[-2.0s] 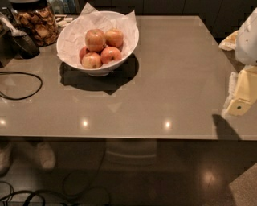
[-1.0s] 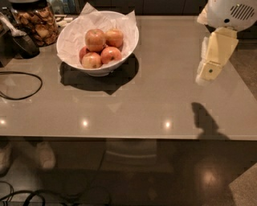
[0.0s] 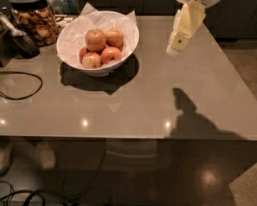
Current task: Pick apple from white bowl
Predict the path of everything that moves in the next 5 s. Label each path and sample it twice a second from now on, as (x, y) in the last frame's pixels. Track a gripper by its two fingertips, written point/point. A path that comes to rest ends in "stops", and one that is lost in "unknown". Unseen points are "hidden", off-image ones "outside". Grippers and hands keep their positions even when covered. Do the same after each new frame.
robot gripper with yellow fingers: (171, 54)/(173, 43) (156, 53)/(157, 43) (141, 51)/(142, 41) (125, 49)/(126, 40) (123, 50)/(125, 41) (121, 49)/(124, 40) (118, 47)/(121, 39) (114, 46)/(118, 39) (112, 45)/(116, 39) (109, 47)/(113, 40) (104, 49)/(110, 42)

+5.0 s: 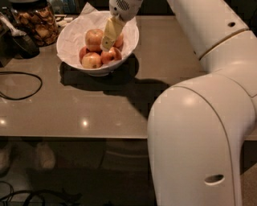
robot gripper with yellow fingers: (104, 49)/(110, 42) (99, 52)/(107, 42) (96, 53)/(105, 43) (95, 53)/(106, 44) (95, 56)/(108, 47) (96, 59)/(110, 50) (98, 60)/(113, 51) (101, 59)/(116, 51) (101, 59)/(115, 51) (100, 59)/(115, 51) (98, 59)/(114, 51)

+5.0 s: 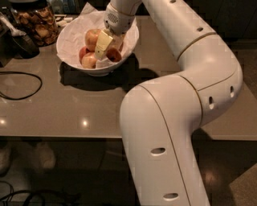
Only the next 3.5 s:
red apple: (111, 56) (111, 56) (111, 56) (112, 57) (112, 57) (112, 55) (116, 46) (120, 41)
robot gripper with yellow fingers: (98, 59)/(114, 51) (98, 59)/(113, 51) (100, 61)/(116, 53) (101, 62)/(115, 53) (101, 62)/(115, 53) (102, 58)/(115, 49) (105, 48)/(118, 39) (109, 43)/(122, 34)

